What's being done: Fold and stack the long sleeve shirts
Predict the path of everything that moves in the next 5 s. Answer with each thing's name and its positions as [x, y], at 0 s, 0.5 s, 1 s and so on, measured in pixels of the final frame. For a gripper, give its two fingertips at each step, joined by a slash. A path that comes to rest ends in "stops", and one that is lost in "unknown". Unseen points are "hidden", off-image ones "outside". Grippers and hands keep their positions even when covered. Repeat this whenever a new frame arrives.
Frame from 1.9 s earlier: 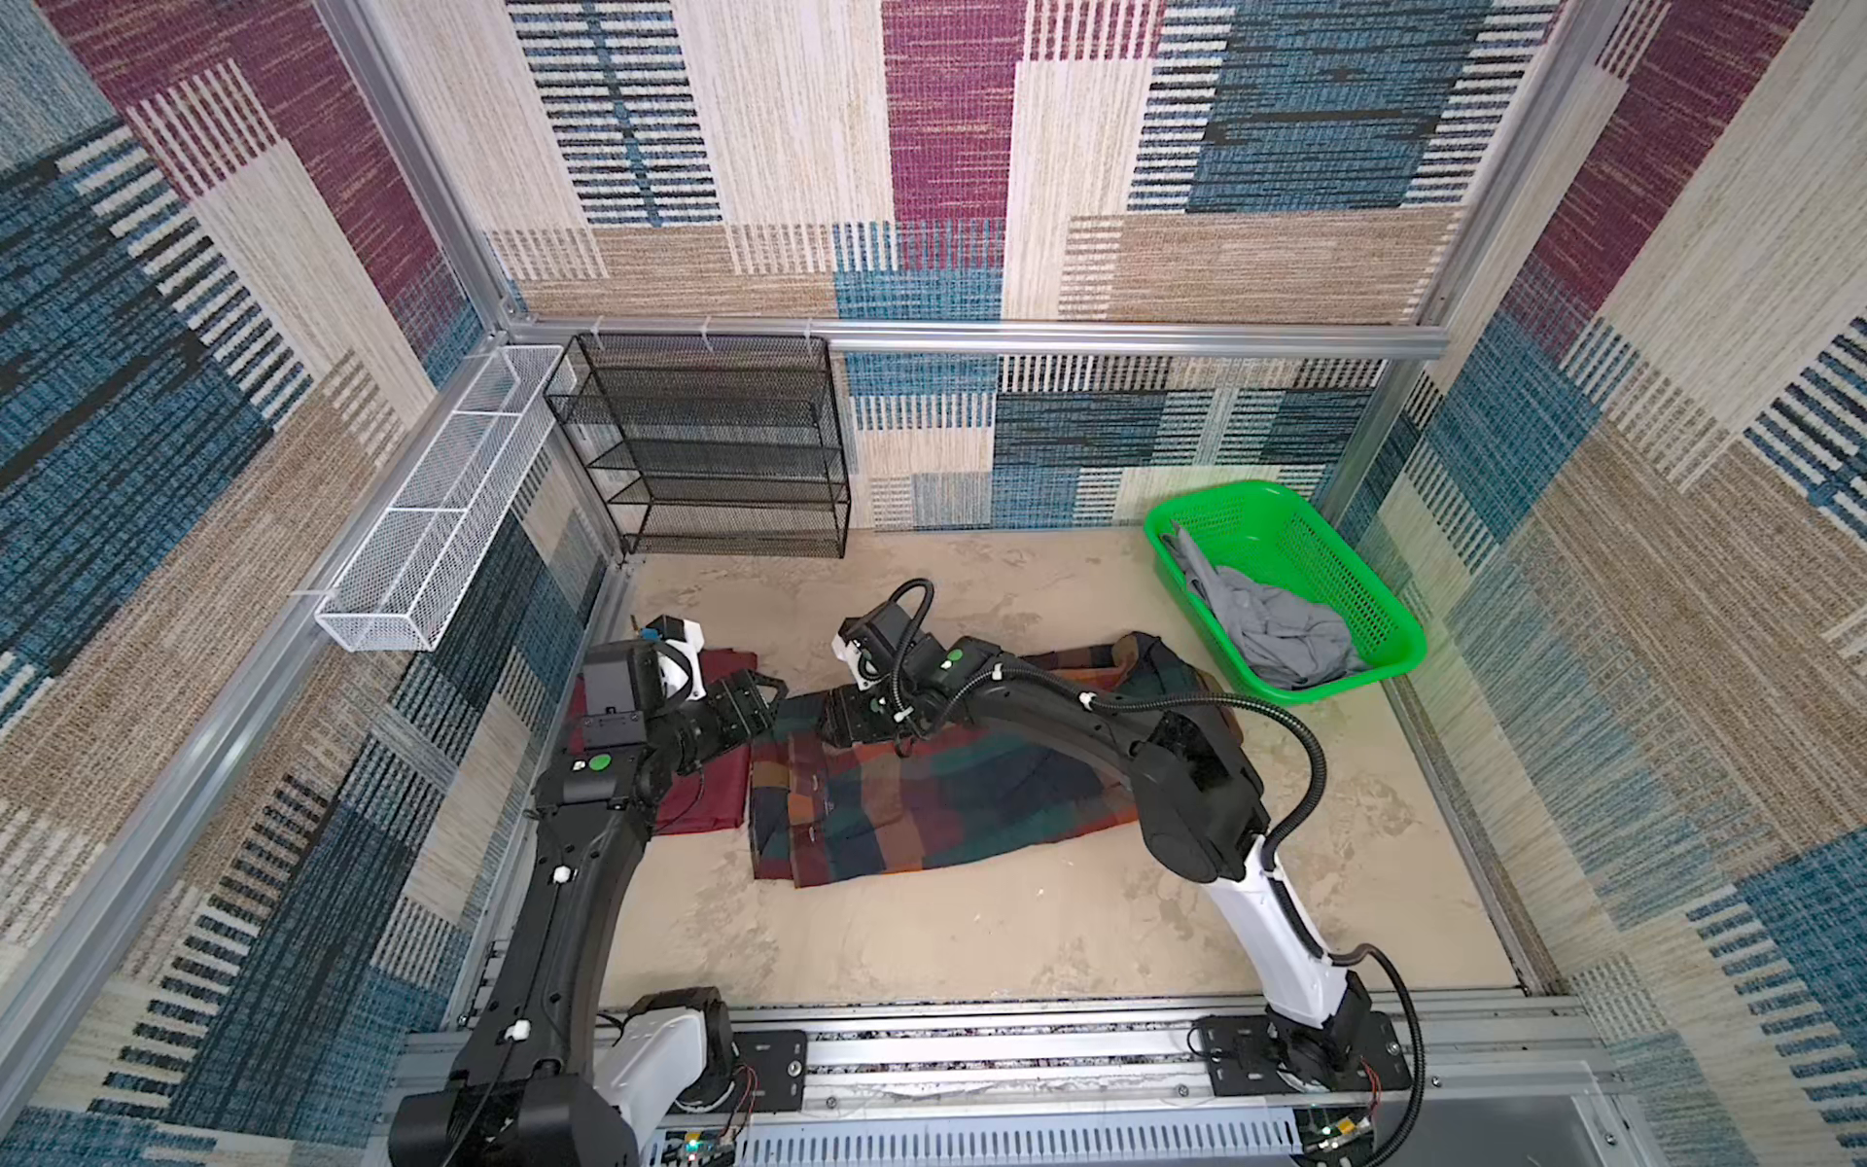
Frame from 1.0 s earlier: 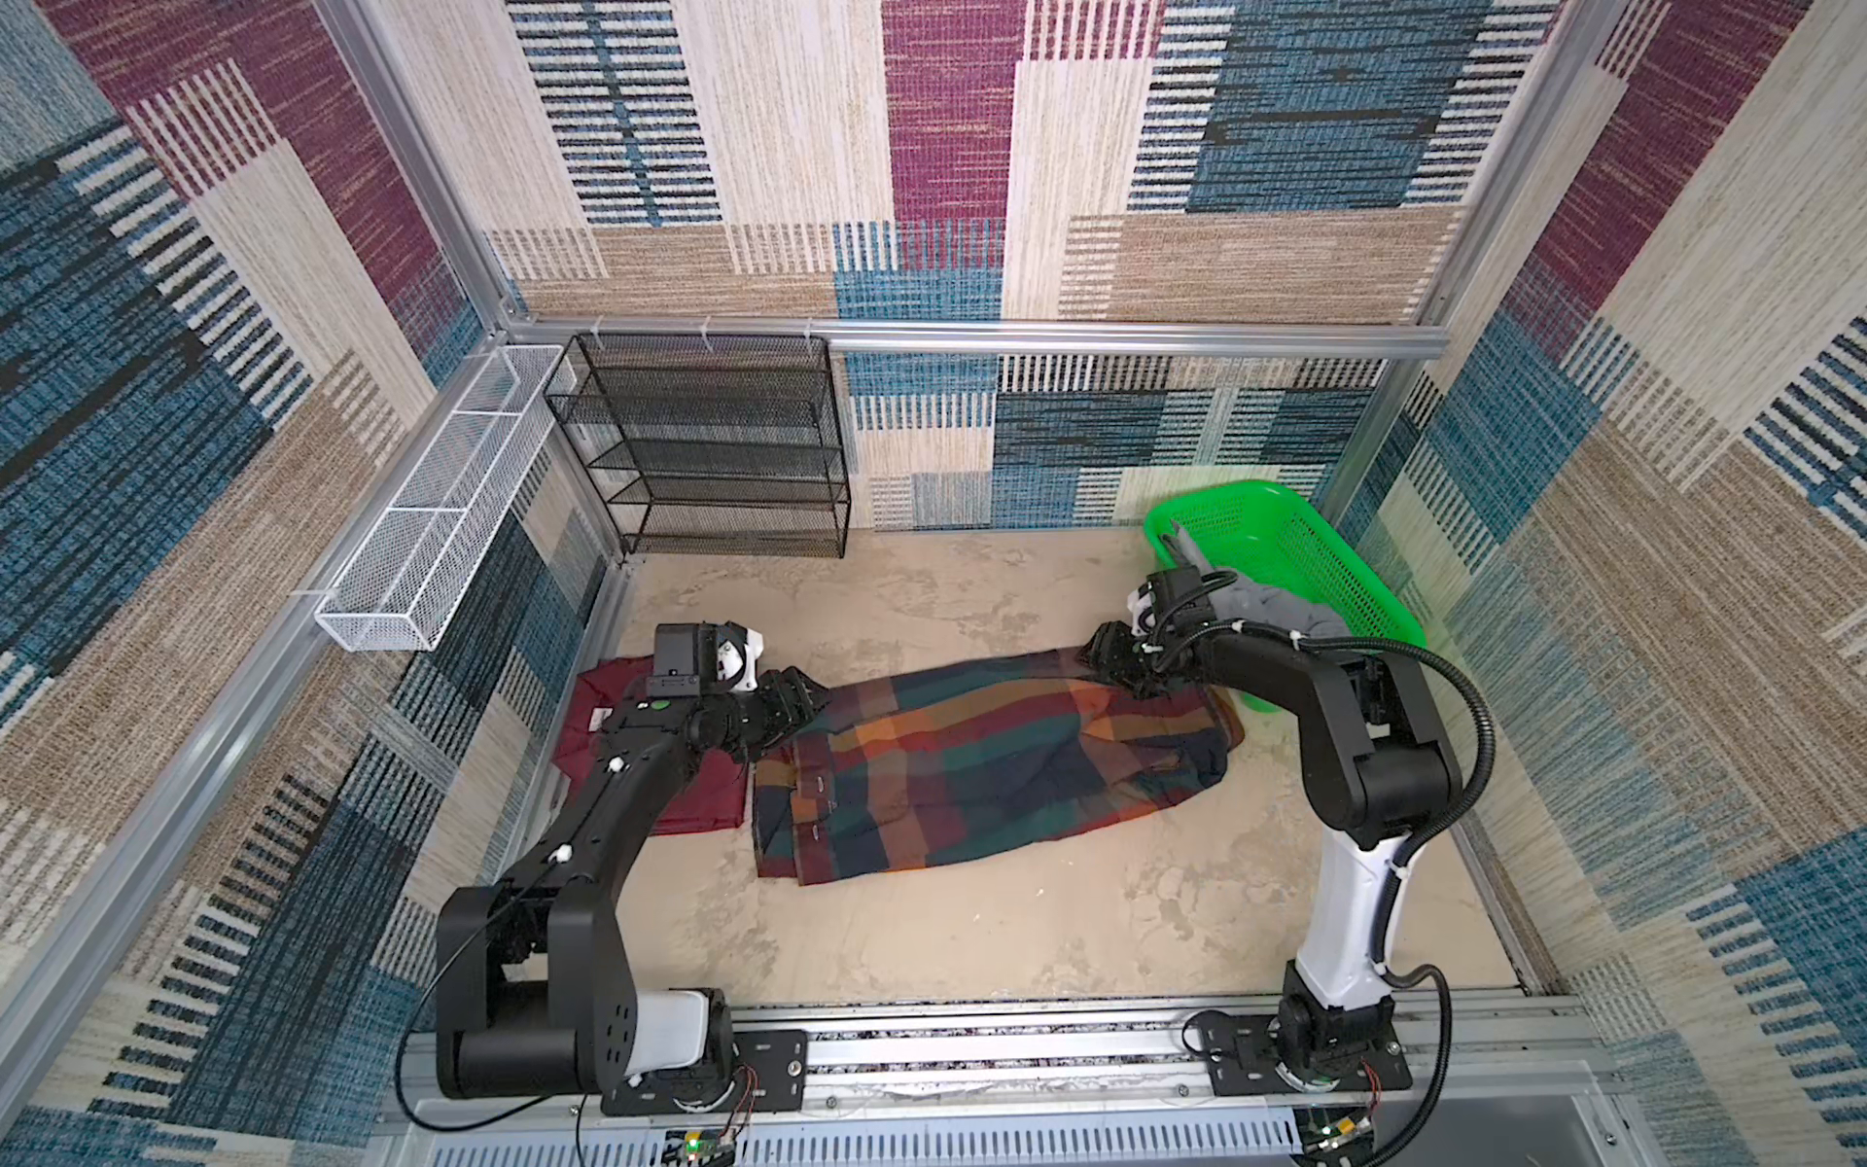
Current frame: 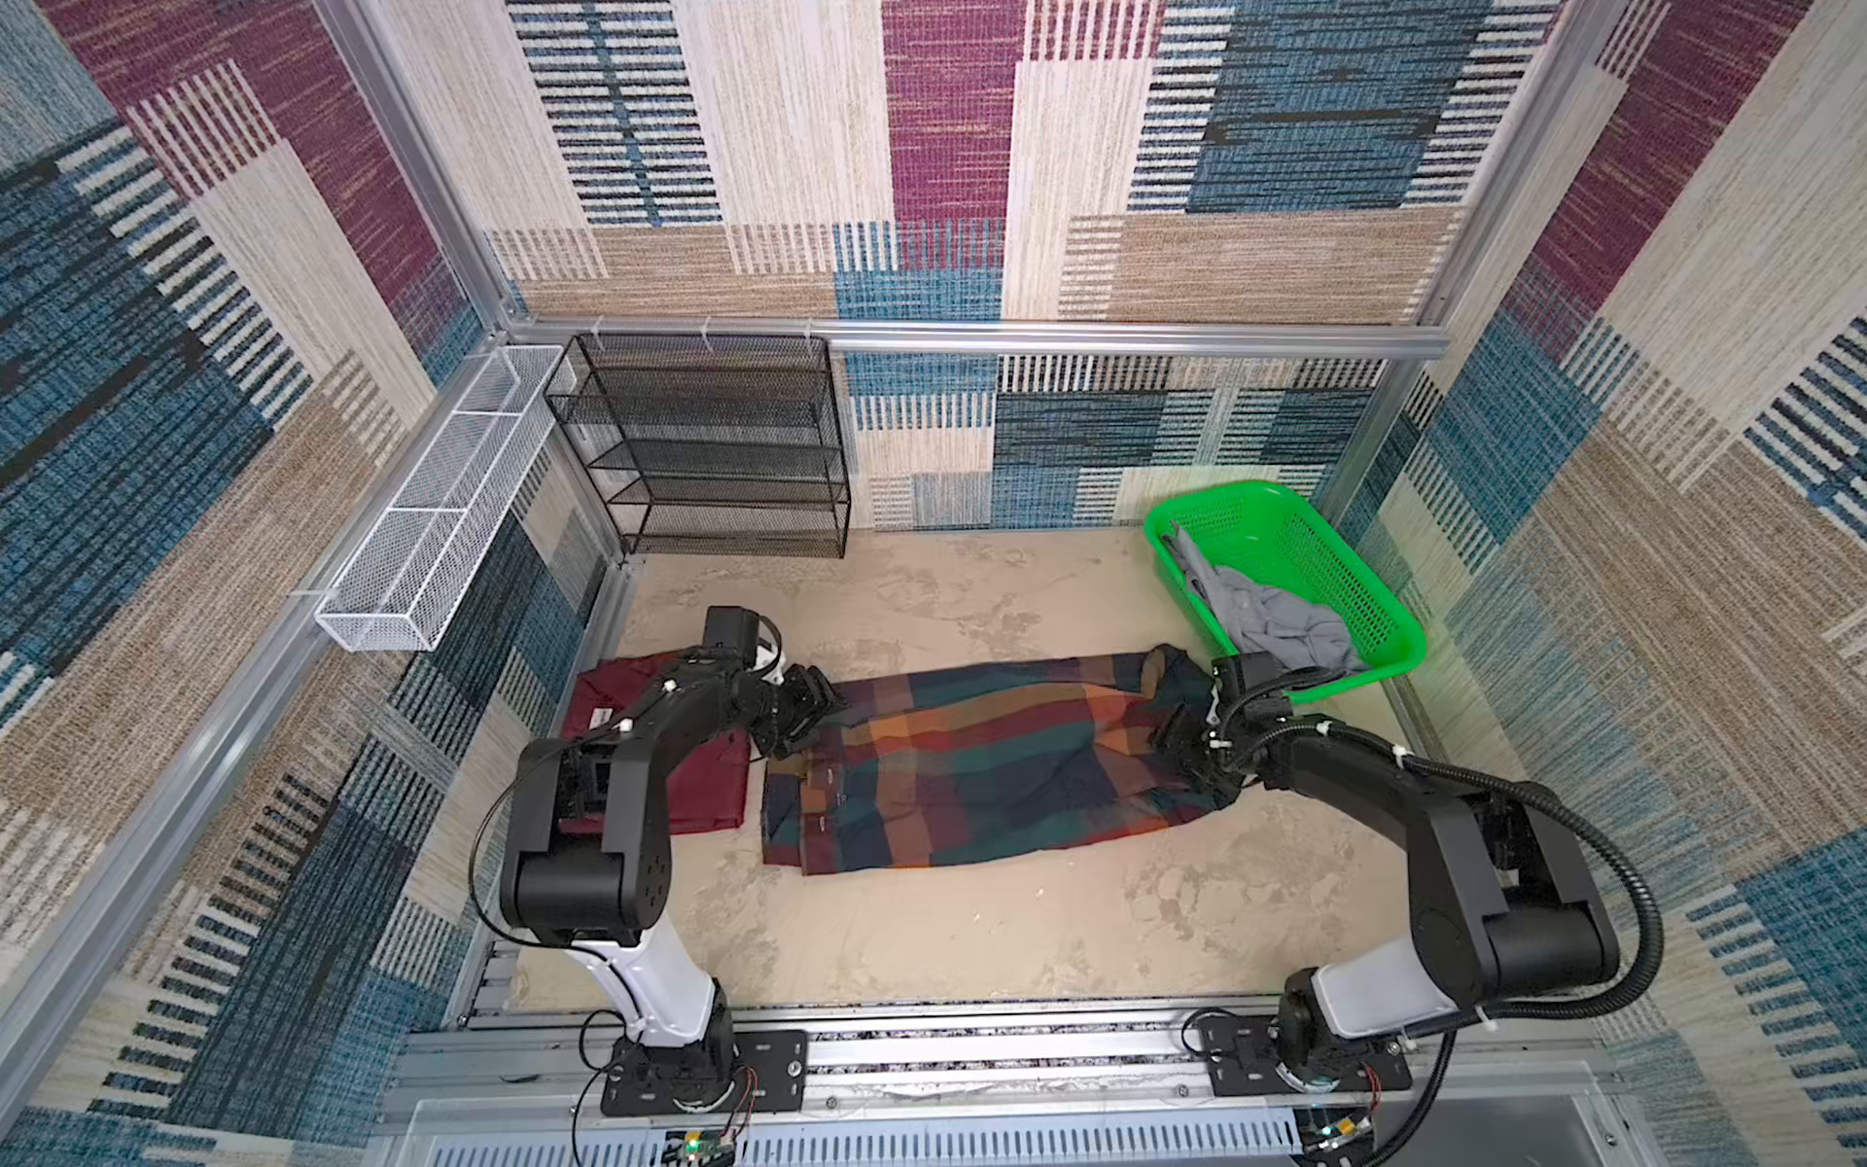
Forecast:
plaid long sleeve shirt: [1001, 761] [974, 769] [953, 797] [949, 801] [940, 809] [1004, 834] [1004, 834] [1004, 834] [1002, 833] [996, 830] [962, 834]
robot's left gripper: [819, 735]/[849, 704] [836, 818]/[867, 787] [846, 924]/[880, 895] [789, 812]/[853, 784] [719, 760]/[787, 728] [753, 818]/[811, 780] [795, 743]/[851, 711] [910, 590]/[958, 585] [944, 584]/[988, 591] [950, 602]/[990, 611] [963, 577]/[965, 577]
robot's right gripper: [1151, 740]/[1188, 767] [1107, 670]/[1139, 693] [1042, 641]/[1081, 652] [945, 640]/[988, 642] [886, 860]/[927, 853] [1023, 901]/[1069, 894] [1010, 754]/[1057, 754] [1011, 767]/[1051, 774] [1002, 775]/[1039, 780] [987, 779]/[1021, 782] [952, 806]/[983, 798]

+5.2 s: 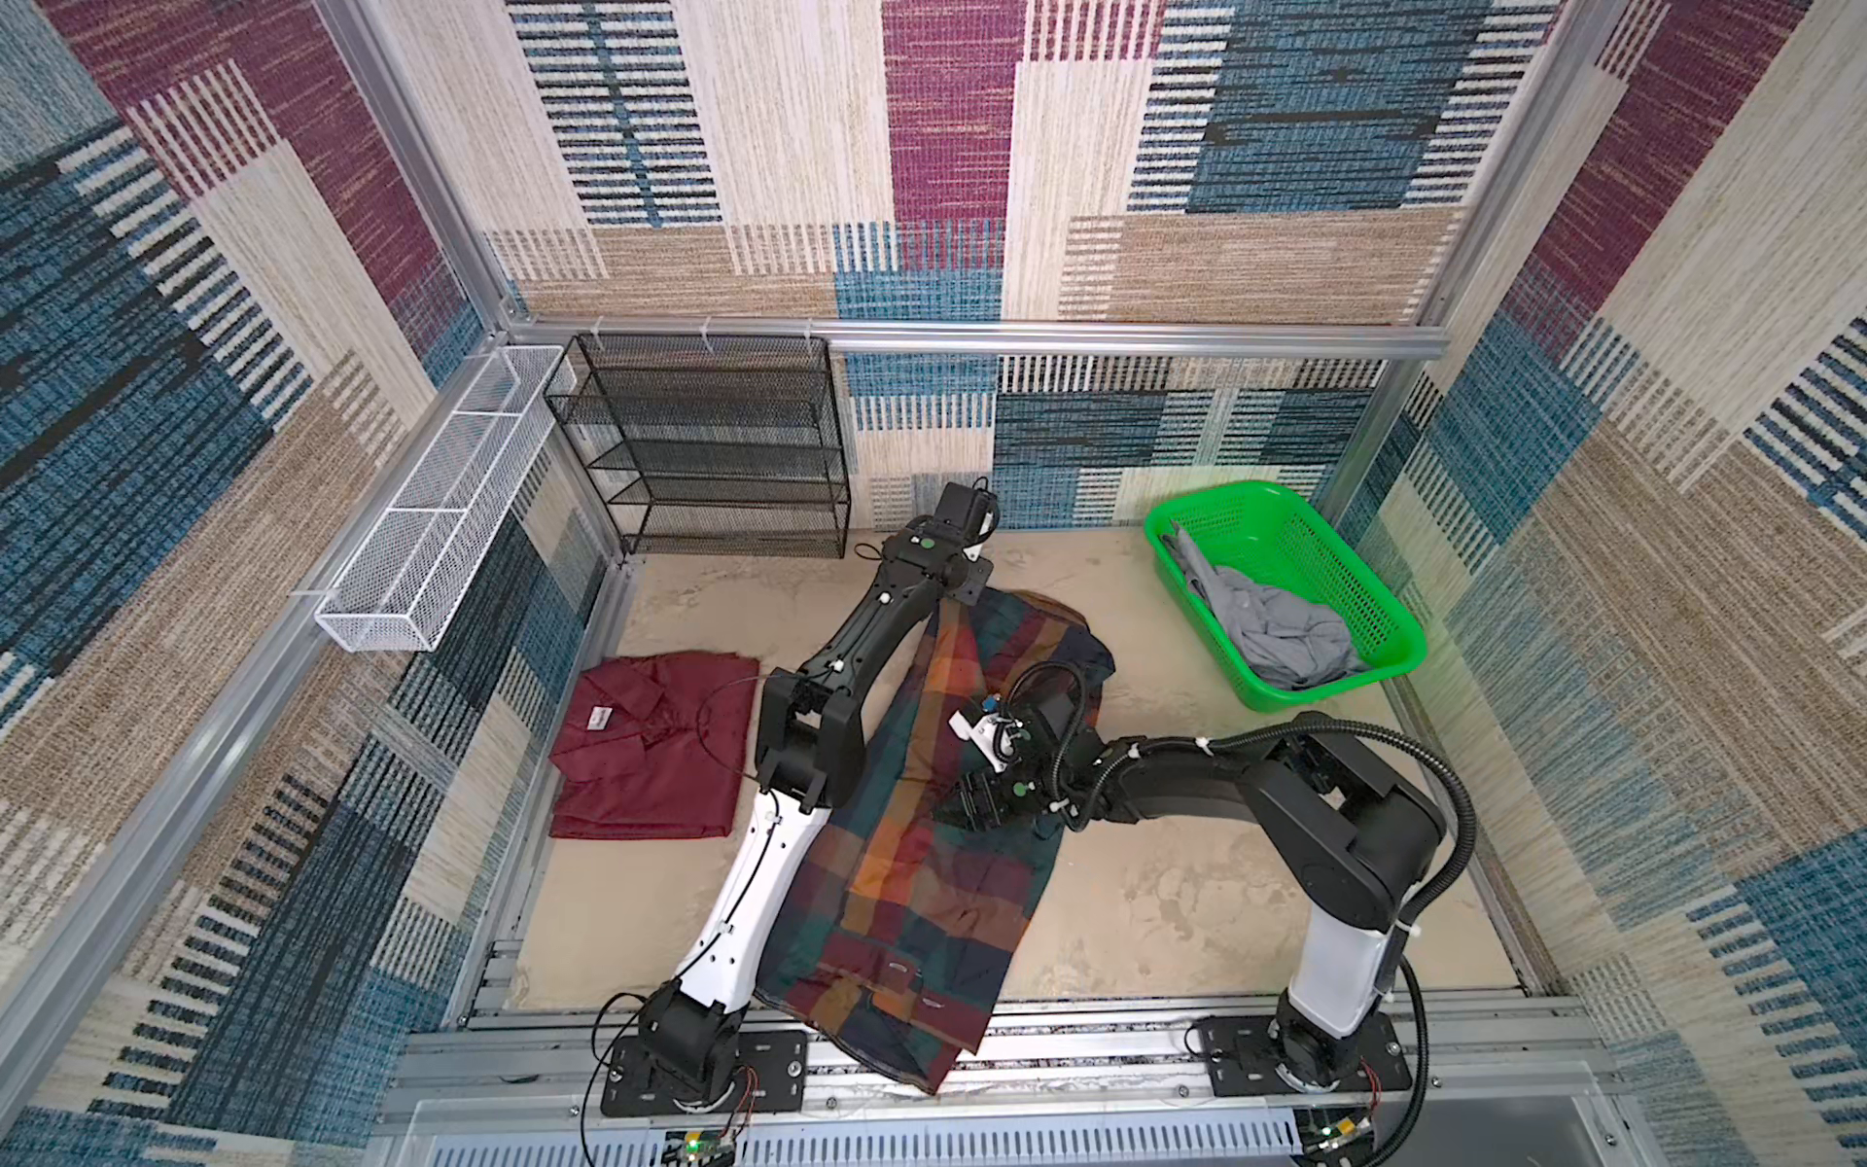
plaid long sleeve shirt: [942, 837] [942, 846] [942, 846] [942, 846] [945, 844] [961, 833] [973, 831] [954, 840] [954, 839] [962, 828] [980, 802]
robot's left gripper: [957, 569]/[959, 569] [909, 526]/[949, 541] [947, 625]/[1000, 632] [967, 766]/[1027, 776] [973, 778]/[1030, 785] [975, 771]/[1032, 776] [980, 769]/[1035, 773] [939, 731]/[1002, 715] [880, 777]/[935, 747] [880, 832]/[933, 799] [922, 845]/[974, 820]
robot's right gripper: [937, 819]/[966, 808] [985, 743]/[1024, 743] [1092, 658]/[1134, 676] [1105, 662]/[1119, 668] [1118, 619]/[1120, 620] [1115, 663]/[1136, 673] [1115, 622]/[1115, 622] [1070, 601]/[1111, 615] [1004, 754]/[1039, 764] [1008, 700]/[1039, 710] [1018, 635]/[1051, 642]

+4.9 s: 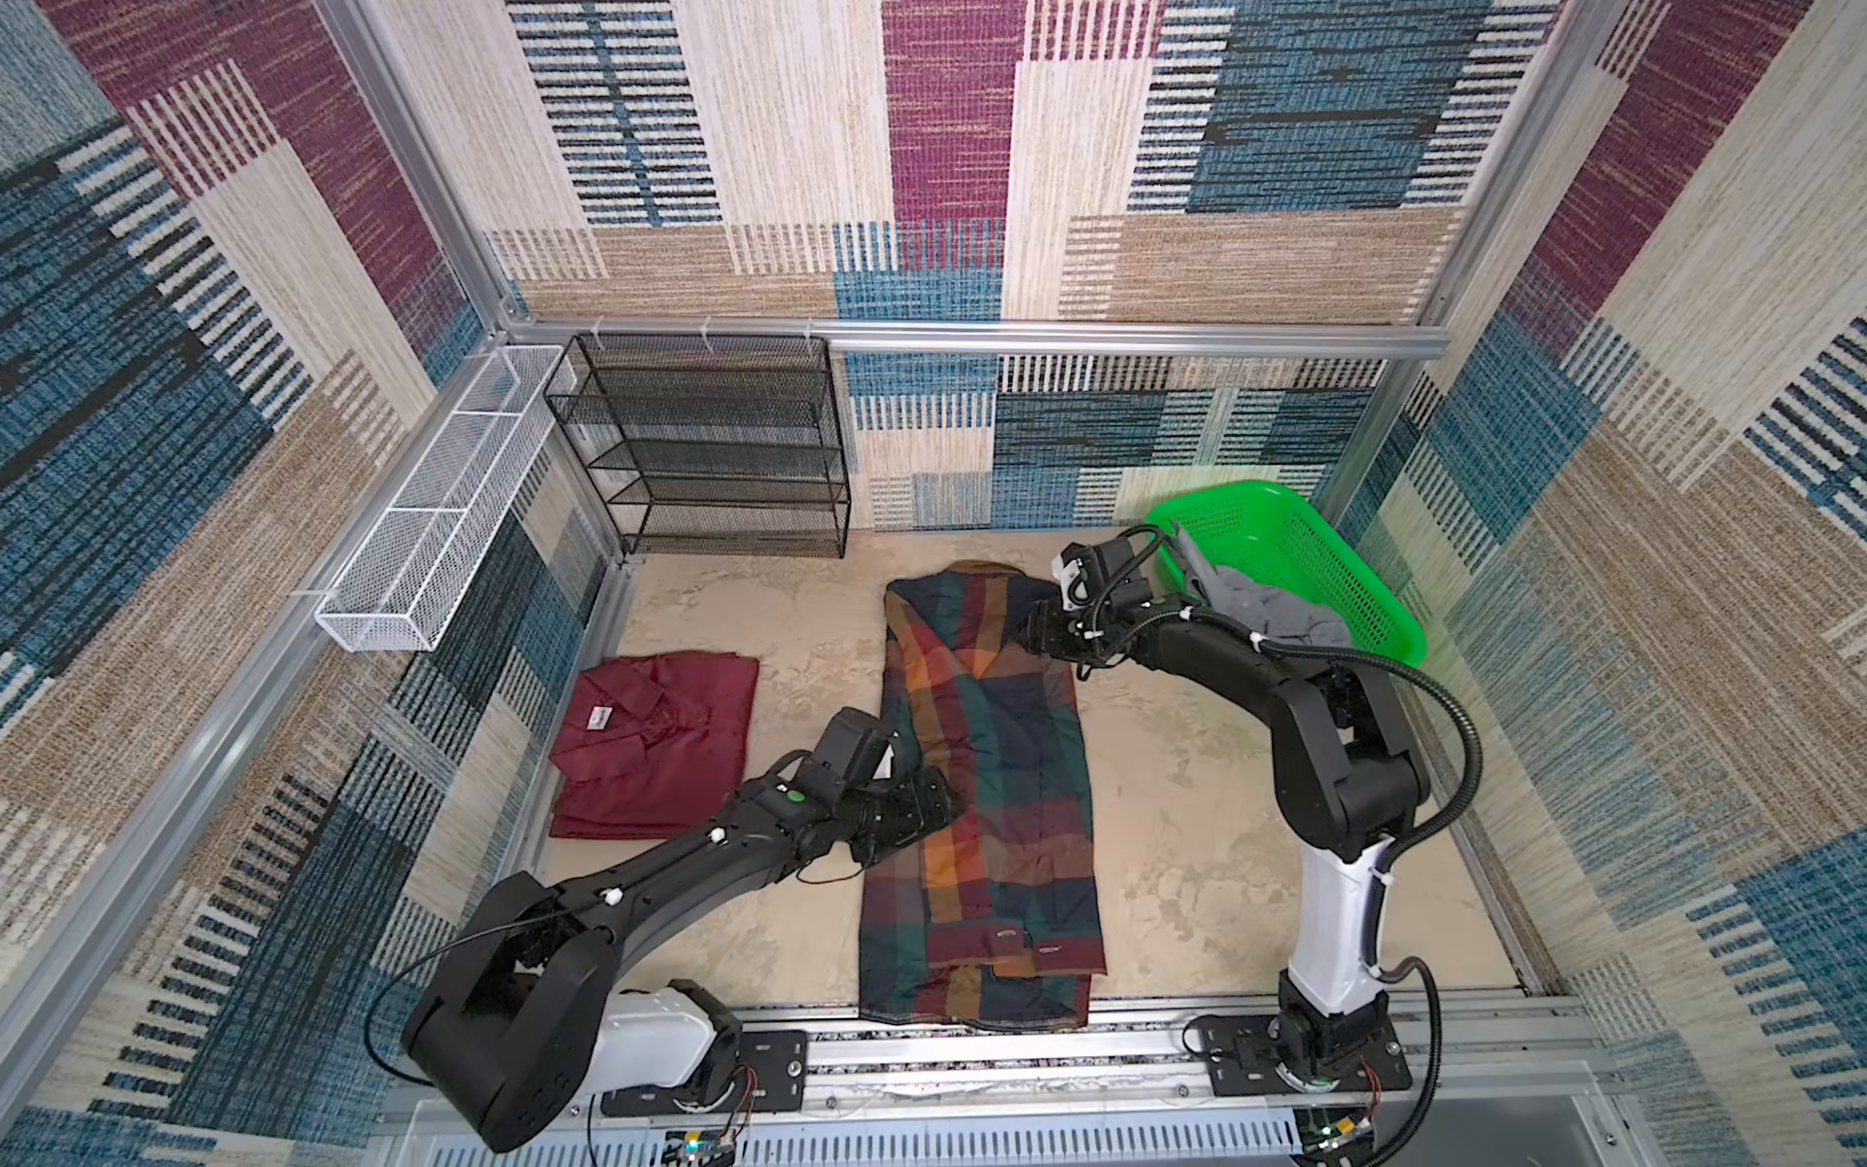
plaid long sleeve shirt: [980, 802] [987, 801] [998, 799] [998, 799] [998, 799] [998, 799] [998, 799] [994, 798] [992, 795] [983, 783] [969, 765]
robot's left gripper: [913, 836]/[965, 808] [933, 885]/[972, 873] [960, 873]/[963, 873] [951, 854]/[953, 853] [910, 893]/[924, 889] [854, 938]/[923, 918] [891, 948]/[949, 926] [921, 952]/[945, 942] [930, 950]/[932, 949] [924, 911]/[926, 909] [922, 874]/[923, 872]
robot's right gripper: [1015, 633]/[1048, 640] [1030, 673]/[1064, 677] [1043, 711]/[1077, 716] [1054, 751]/[1088, 756] [1063, 800]/[1107, 808] [1082, 863]/[1135, 878] [1076, 932]/[1120, 947] [1067, 946]/[1091, 955] [1077, 941]/[1078, 941] [1059, 893]/[1060, 893] [1041, 864]/[1042, 865]

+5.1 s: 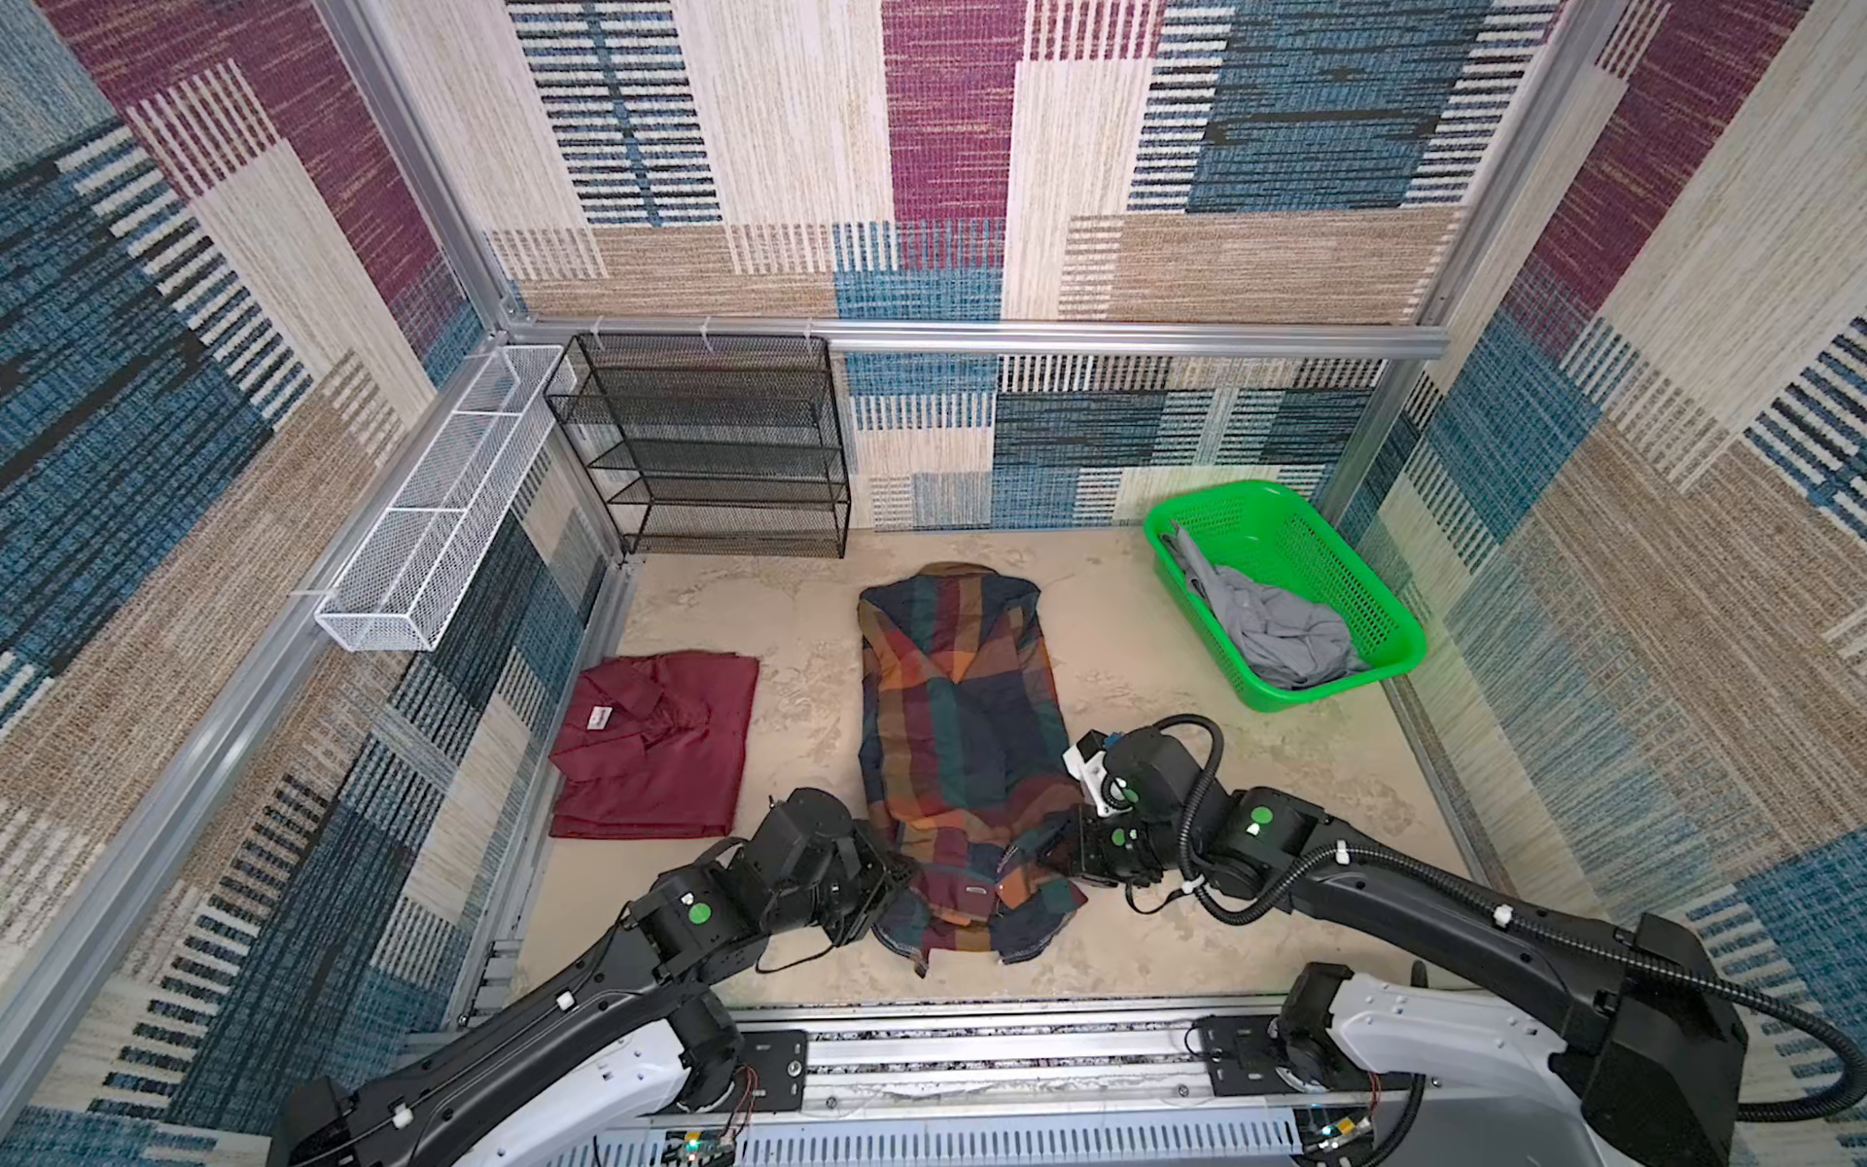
robot's left gripper: [915, 869]/[917, 867] [900, 887]/[902, 885] [889, 875]/[890, 873] [896, 833]/[897, 830] [916, 846]/[918, 844] [903, 903]/[904, 901] [871, 861]/[872, 858] [875, 843]/[876, 840] [858, 864]/[875, 825] [832, 883]/[859, 831] [847, 933]/[876, 889]
robot's right gripper: [1037, 859]/[1039, 860] [1032, 862]/[1034, 862] [1027, 831]/[1028, 832] [1027, 814]/[1028, 815] [1027, 815]/[1028, 815] [1042, 872]/[1043, 872] [1018, 826]/[1020, 827] [1016, 819]/[1017, 819] [1010, 809]/[1033, 822] [1032, 817]/[1069, 832] [1015, 867]/[1045, 875]

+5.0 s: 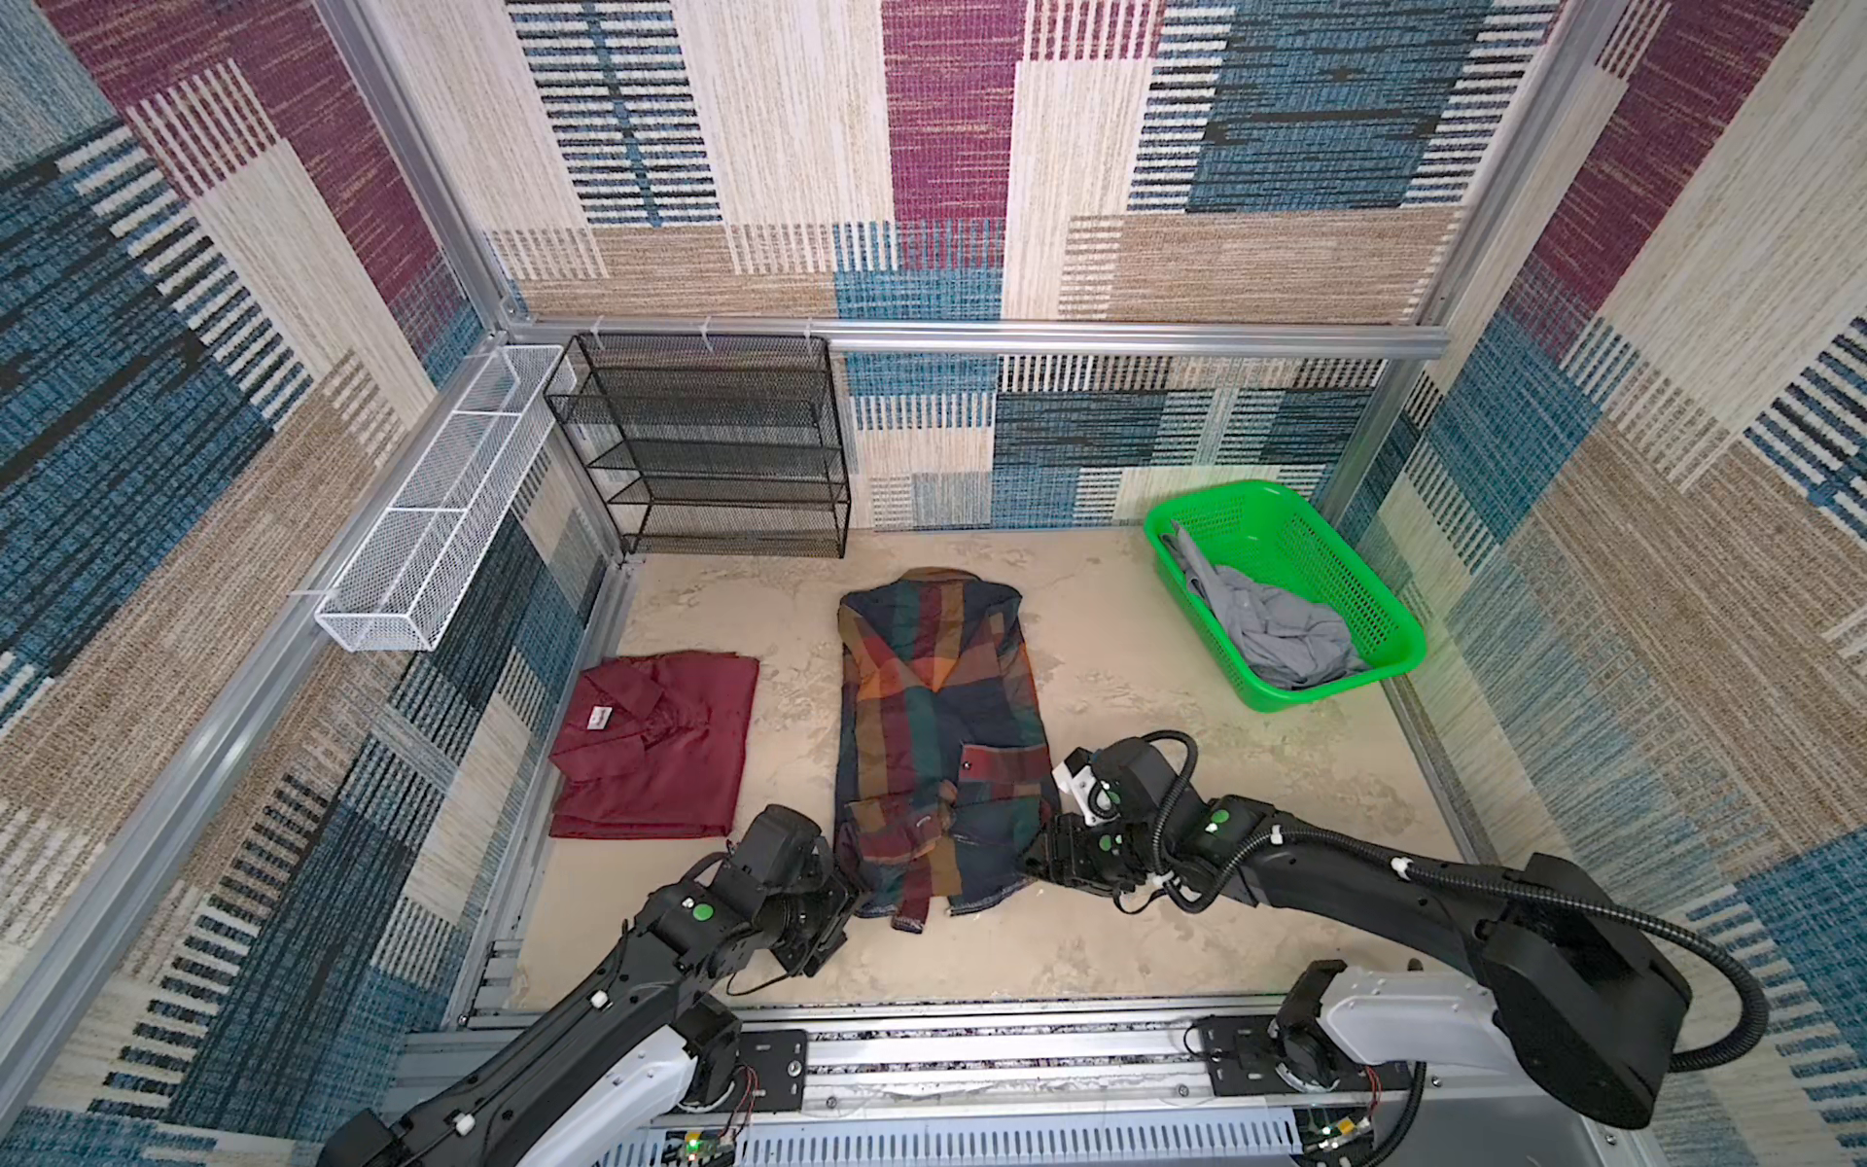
robot's left gripper: [844, 934]/[873, 889] [872, 912]/[893, 878] [899, 852]/[901, 850] [905, 780]/[906, 778] [887, 744]/[901, 720] [864, 726]/[886, 693] [850, 794]/[874, 763] [846, 843]/[870, 812] [831, 904]/[856, 873] [823, 814]/[852, 788] [837, 784]/[866, 761]
robot's right gripper: [1015, 866]/[1047, 875] [1013, 863]/[1040, 869] [1007, 839]/[1015, 840] [998, 786]/[998, 787] [996, 752]/[1002, 753] [998, 711]/[1026, 715] [955, 787]/[972, 782] [961, 741]/[973, 741] [988, 738]/[1007, 741] [1018, 733]/[1051, 736] [1025, 736]/[1026, 736]

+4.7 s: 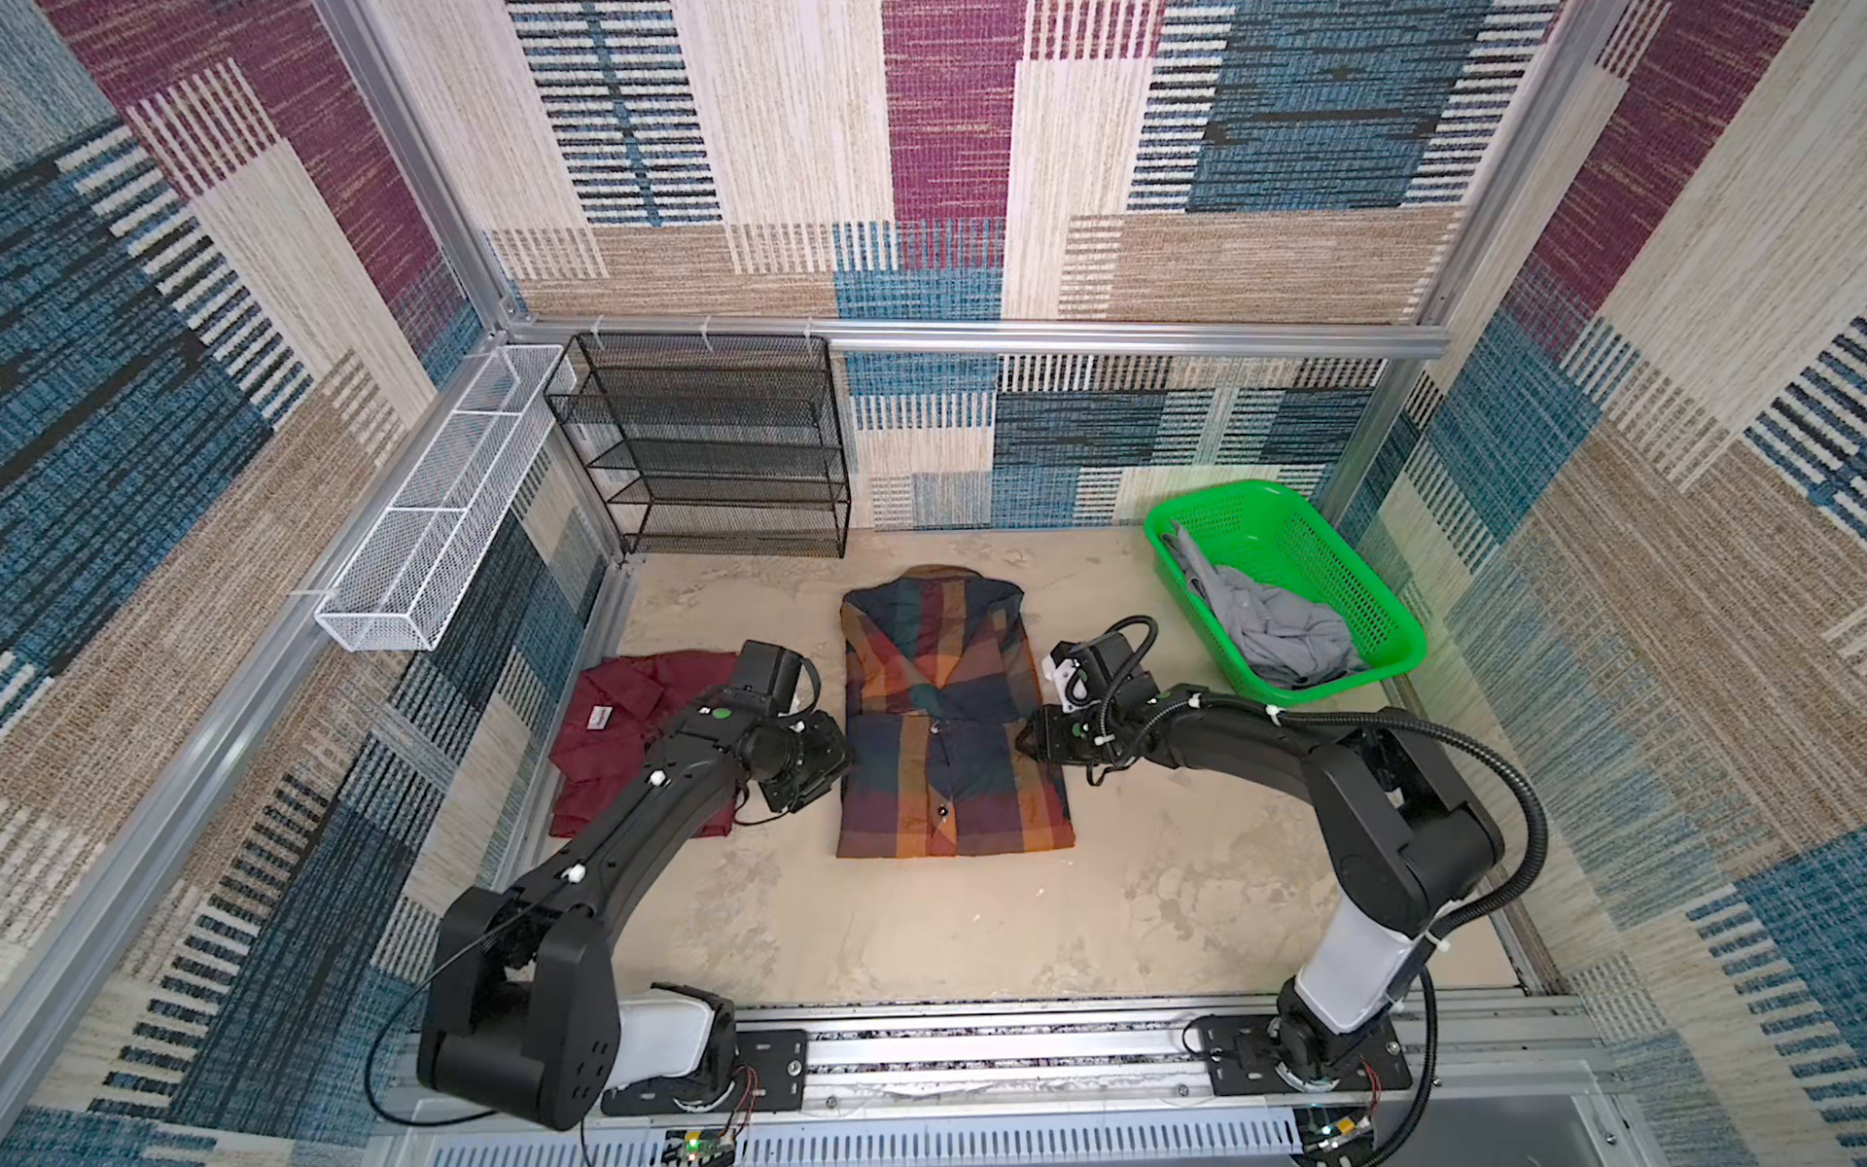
plaid long sleeve shirt: [948, 718] [948, 712] [950, 715] [951, 718] [951, 718] [951, 718] [946, 699] [935, 702] [920, 752] [896, 805] [860, 833]
robot's left gripper: [831, 785]/[860, 762] [840, 782]/[869, 760] [856, 802]/[883, 780] [842, 831]/[870, 808] [821, 817]/[851, 795] [758, 797]/[794, 776] [736, 803]/[774, 784] [725, 795]/[765, 776] [697, 785]/[738, 766] [678, 788]/[721, 769] [674, 791]/[716, 772]
robot's right gripper: [1017, 744]/[1041, 746] [1036, 722]/[1037, 722] [1032, 733]/[1045, 736] [1013, 737]/[1061, 733] [952, 876]/[1002, 821] [963, 864]/[997, 800] [946, 832]/[966, 790] [933, 823]/[935, 817] [921, 912]/[922, 910] [887, 927]/[888, 924] [850, 895]/[850, 893]

